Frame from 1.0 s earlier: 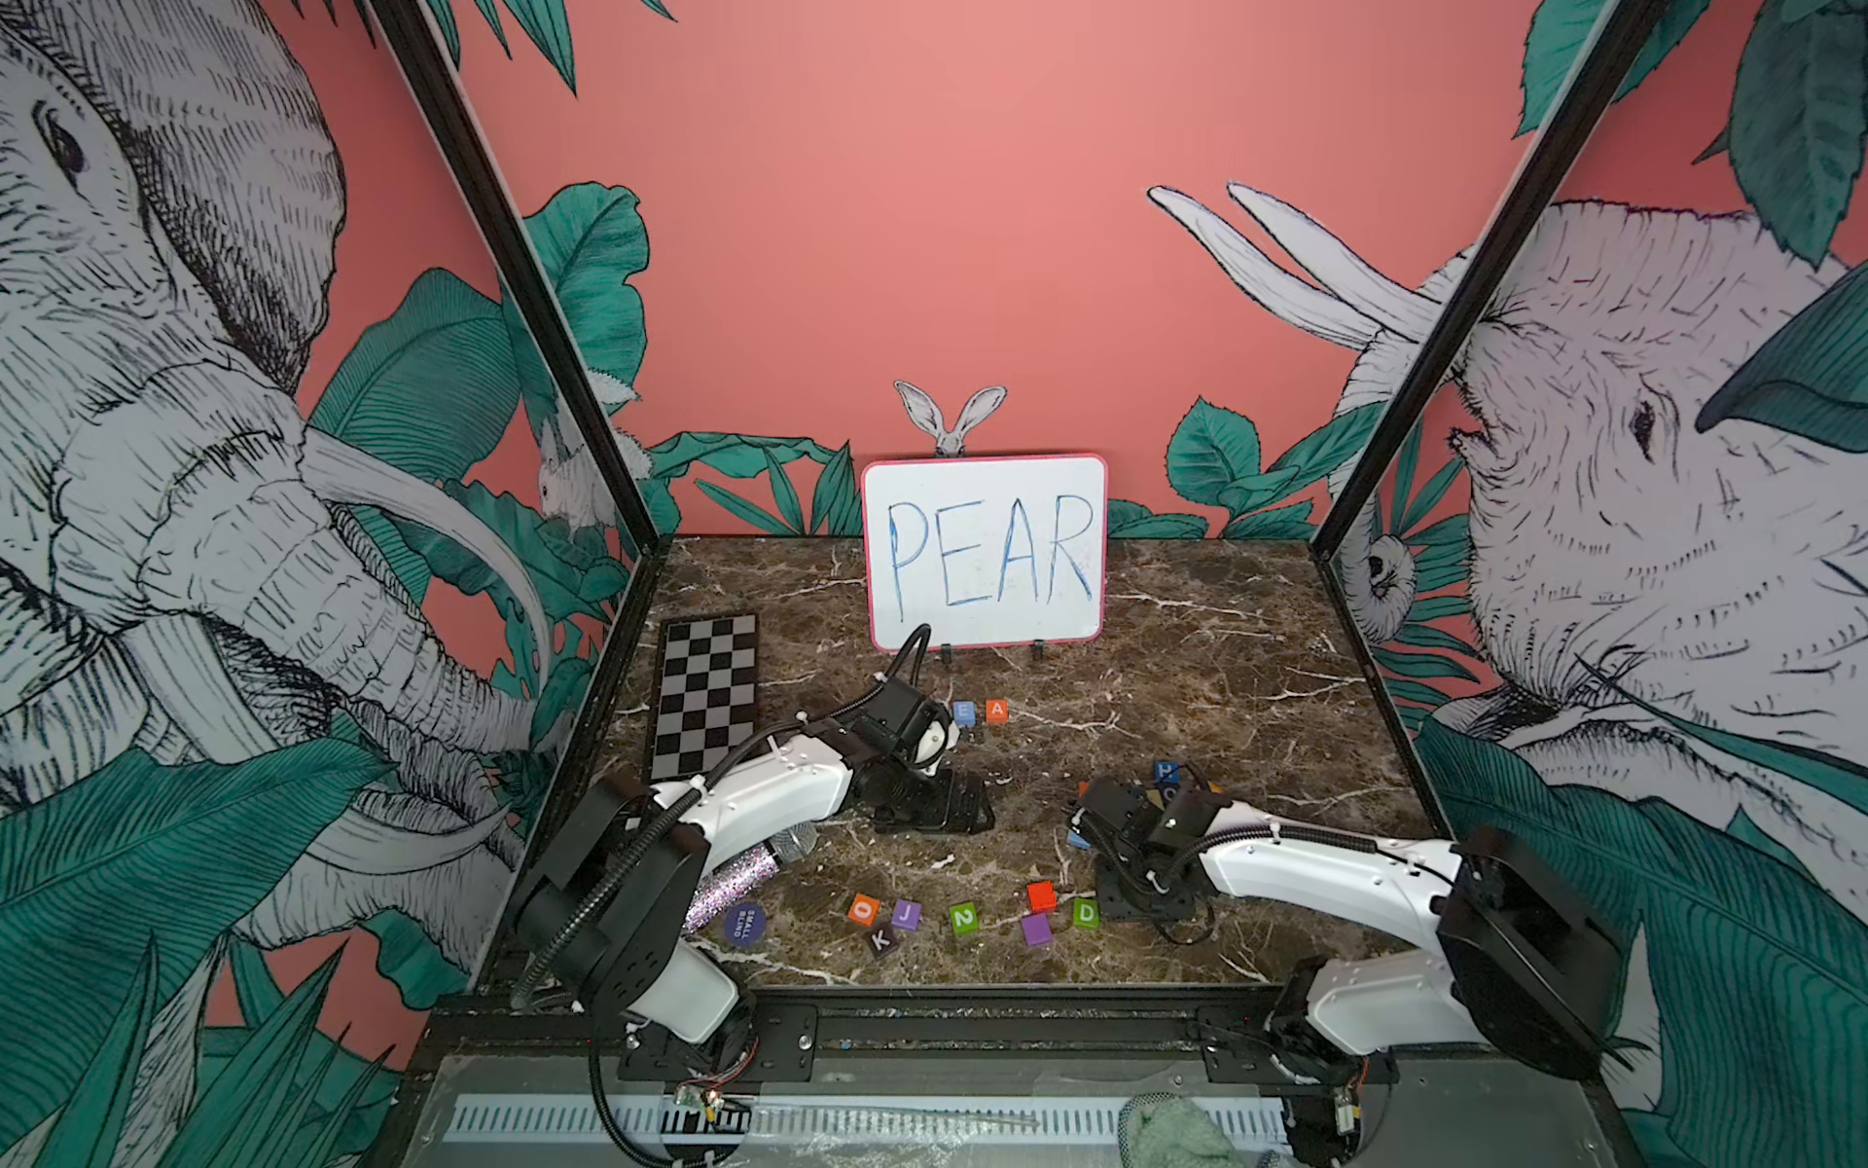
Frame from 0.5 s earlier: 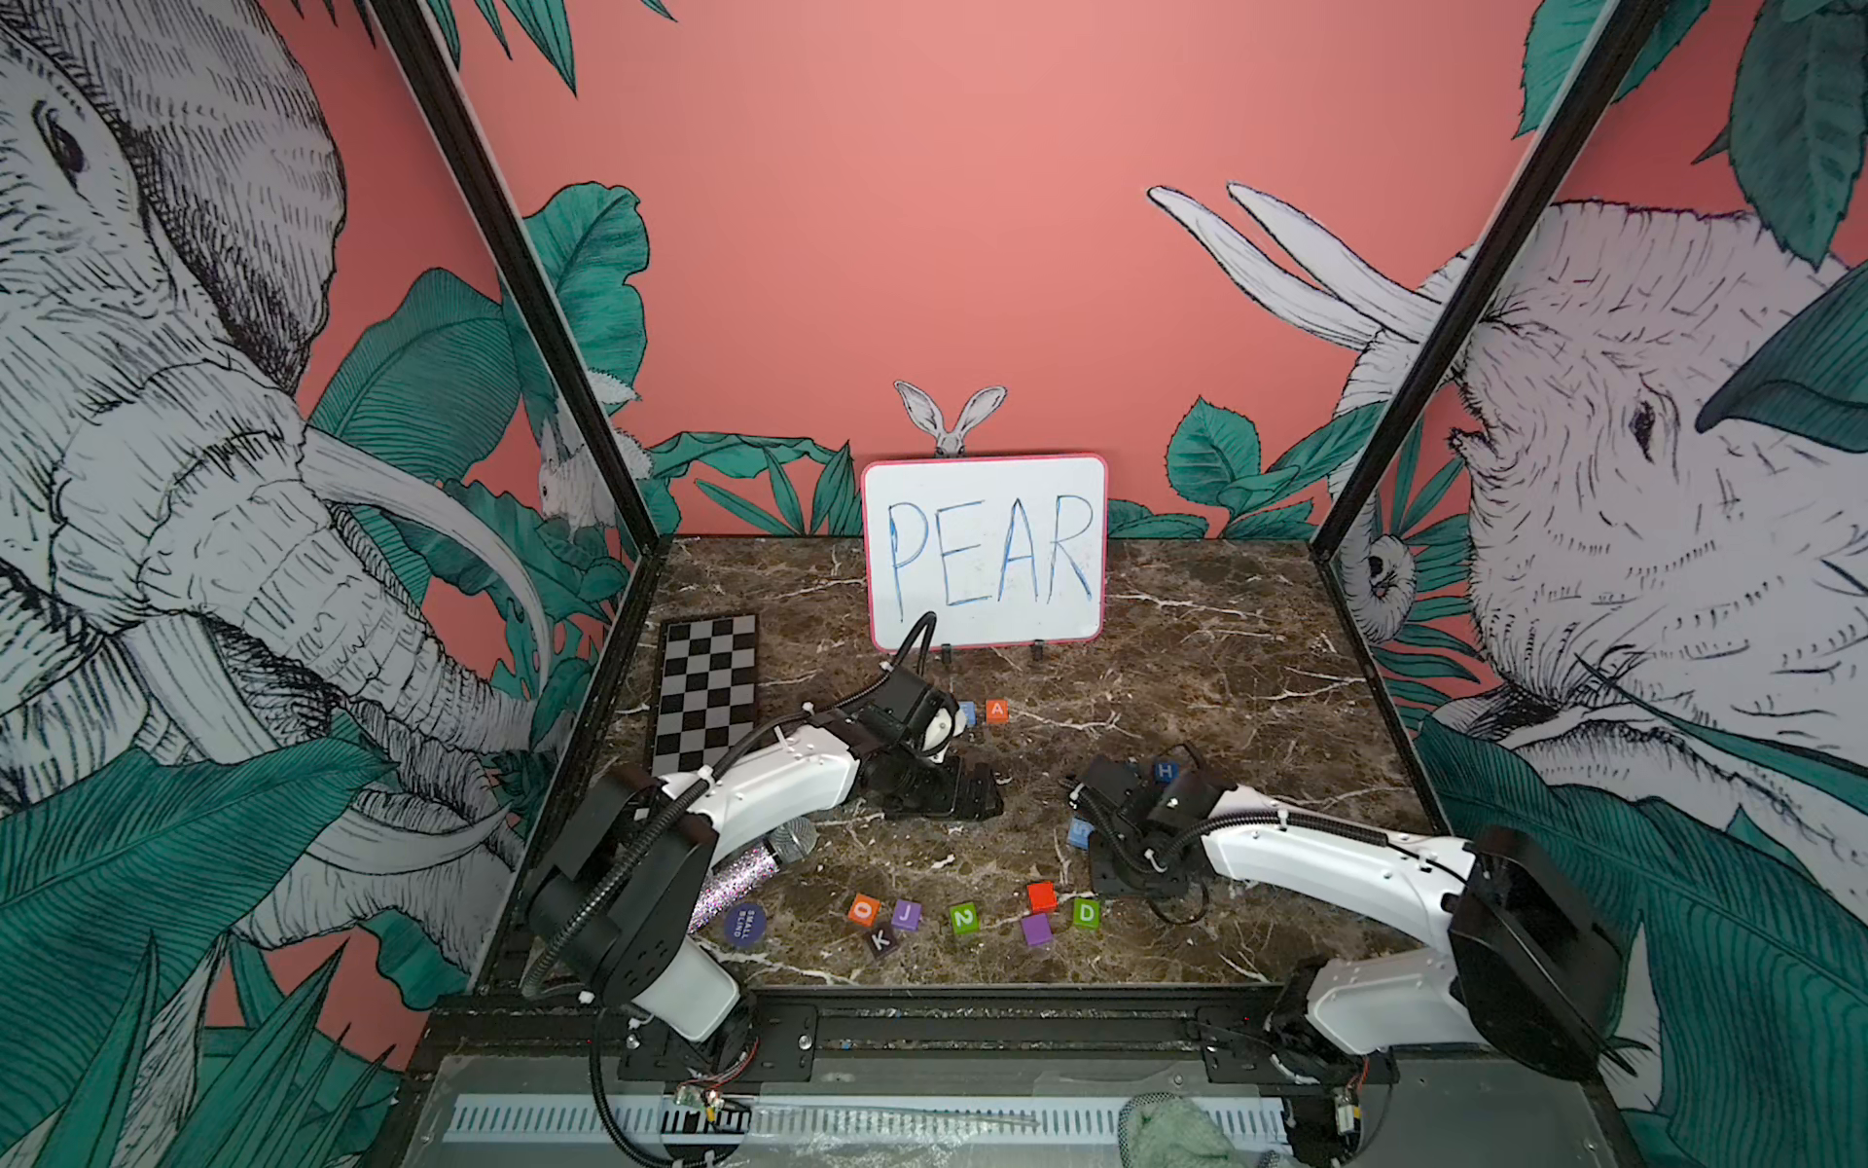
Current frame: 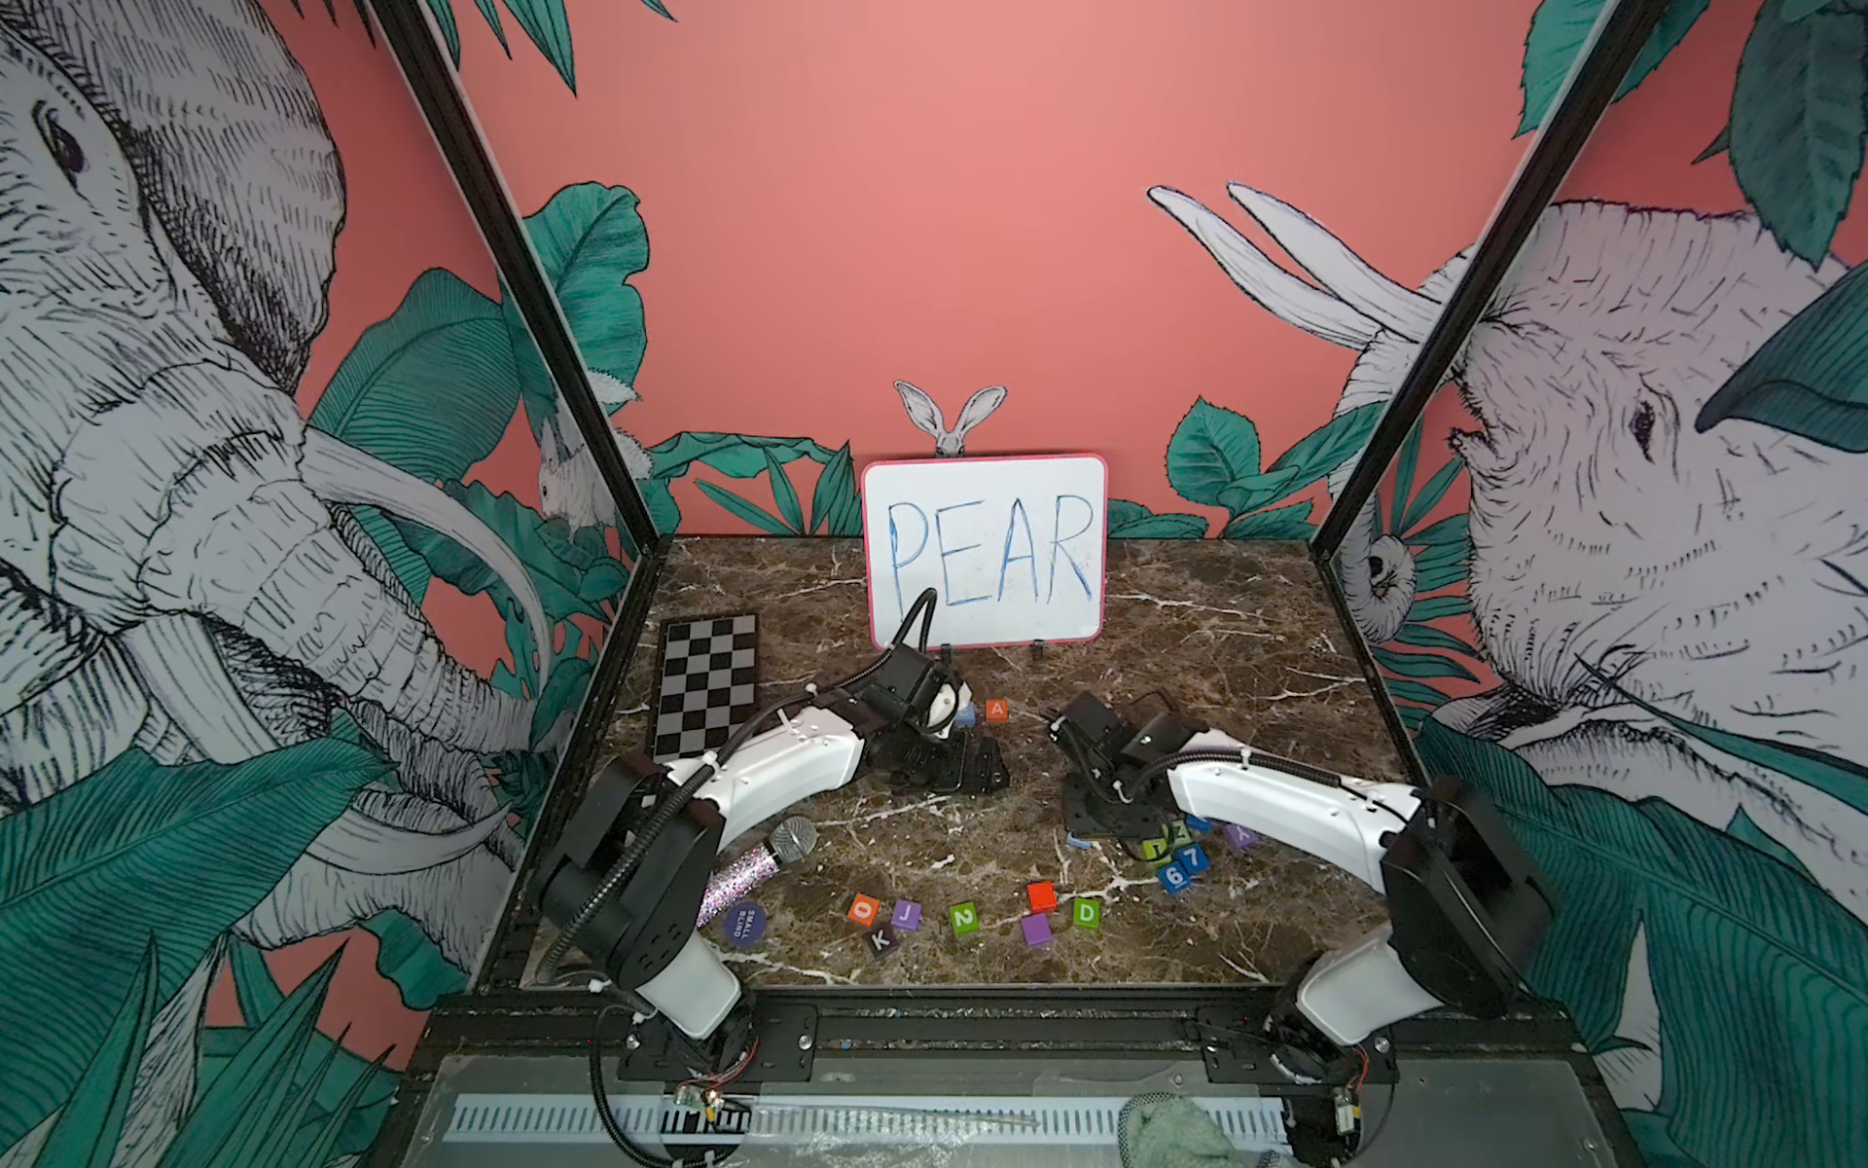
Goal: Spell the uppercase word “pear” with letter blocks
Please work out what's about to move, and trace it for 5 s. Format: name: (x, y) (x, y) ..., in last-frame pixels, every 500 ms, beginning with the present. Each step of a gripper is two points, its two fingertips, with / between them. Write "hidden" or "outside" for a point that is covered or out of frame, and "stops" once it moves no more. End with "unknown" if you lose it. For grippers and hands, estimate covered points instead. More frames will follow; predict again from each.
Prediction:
robot's left gripper: (946, 783)/(1007, 782) (931, 770)/(990, 763) (927, 760)/(986, 753) (927, 757)/(986, 749) (927, 756)/(985, 749) (927, 756)/(985, 748) (926, 758)/(984, 750) (926, 758)/(985, 750) (902, 734)/(965, 737) (820, 683)/(892, 696) (763, 678)/(831, 699)
robot's right gripper: (1076, 822)/(1099, 824) (1038, 758)/(1059, 759) (1017, 719)/(1037, 720) (1016, 710)/(1036, 711) (1013, 706)/(1033, 707) (1012, 706)/(1033, 707) (1012, 706)/(1034, 707) (1011, 706)/(1034, 708) (1030, 679)/(1059, 680) (1129, 698)/(1171, 693) (1166, 707)/(1214, 694)

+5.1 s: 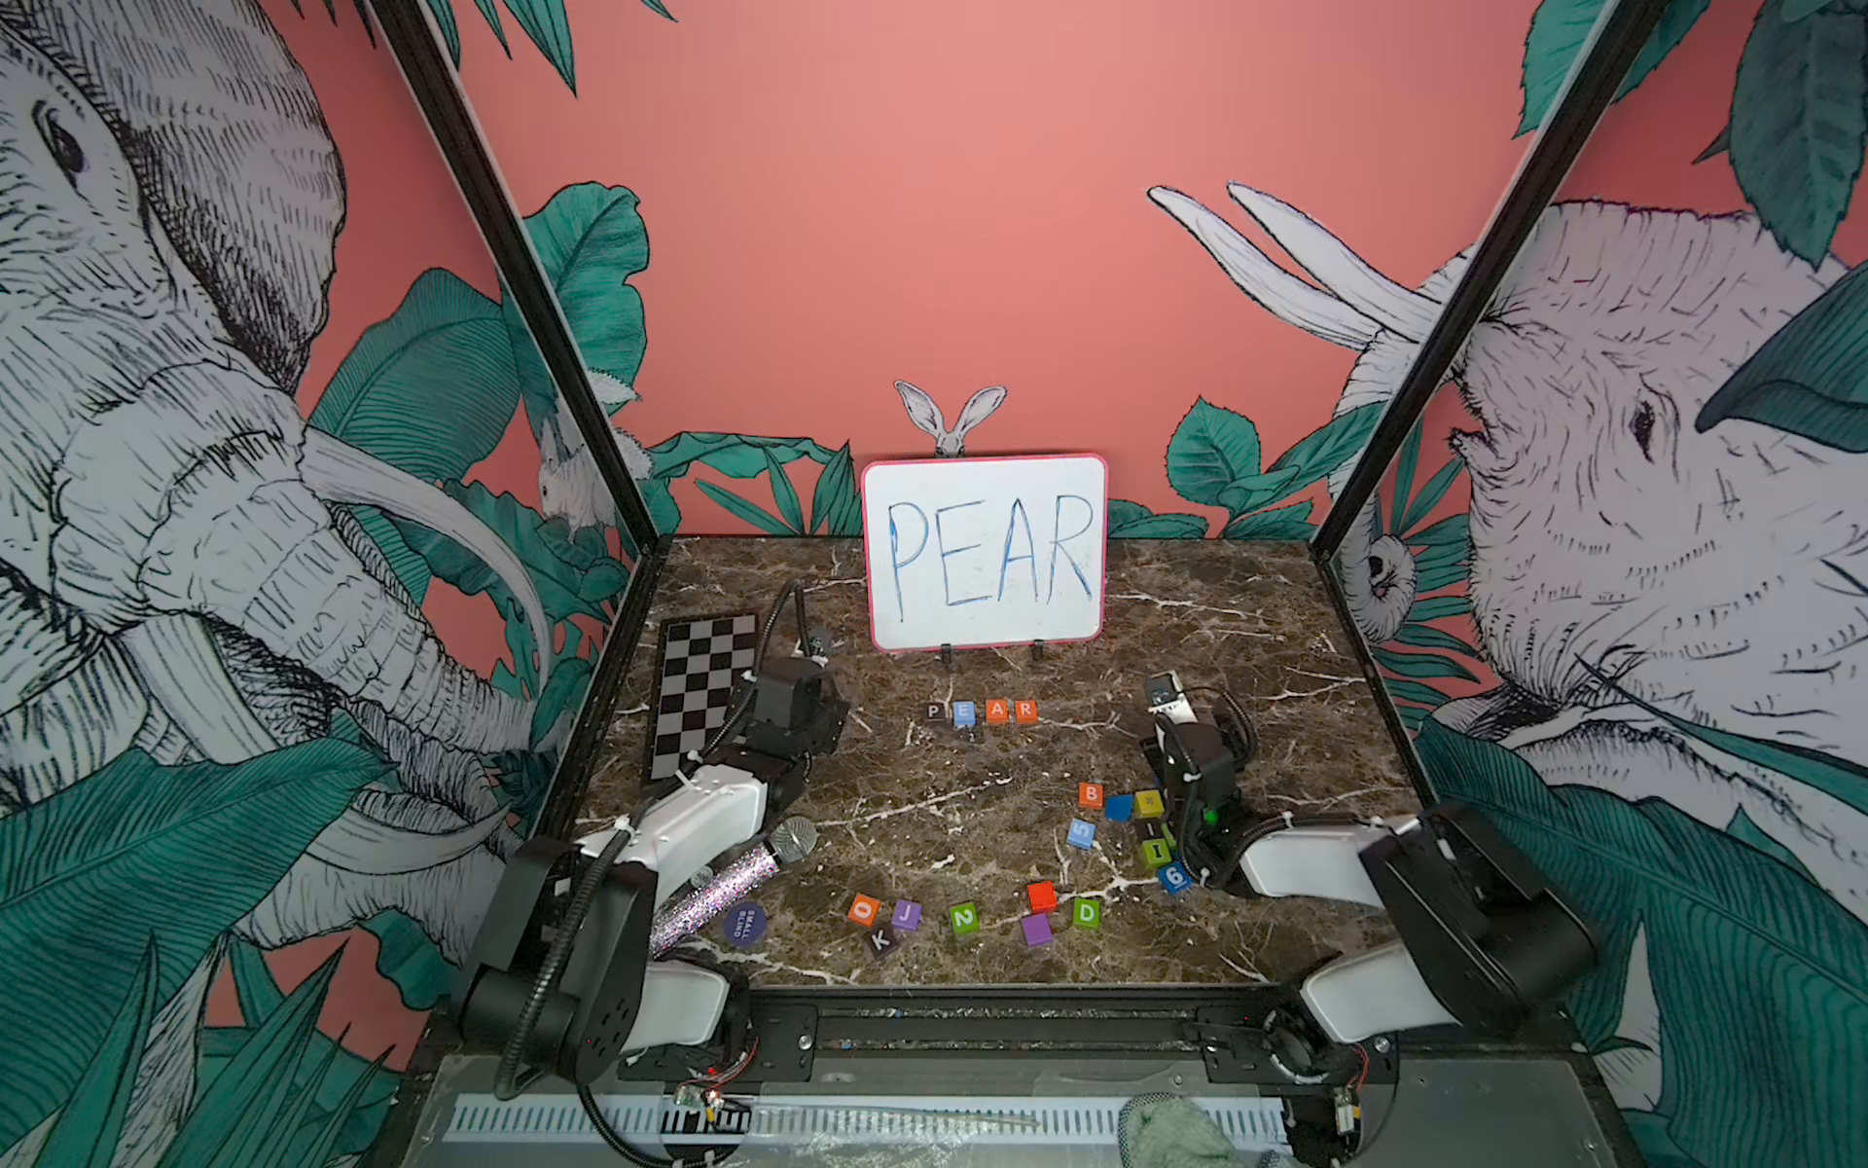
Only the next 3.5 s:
robot's left gripper: (754, 680)/(821, 700) (747, 678)/(810, 694) (726, 690)/(791, 697) (725, 687)/(795, 693) (708, 690)/(780, 689) stops
robot's right gripper: (1166, 715)/(1214, 701) (1201, 687)/(1266, 681) stops

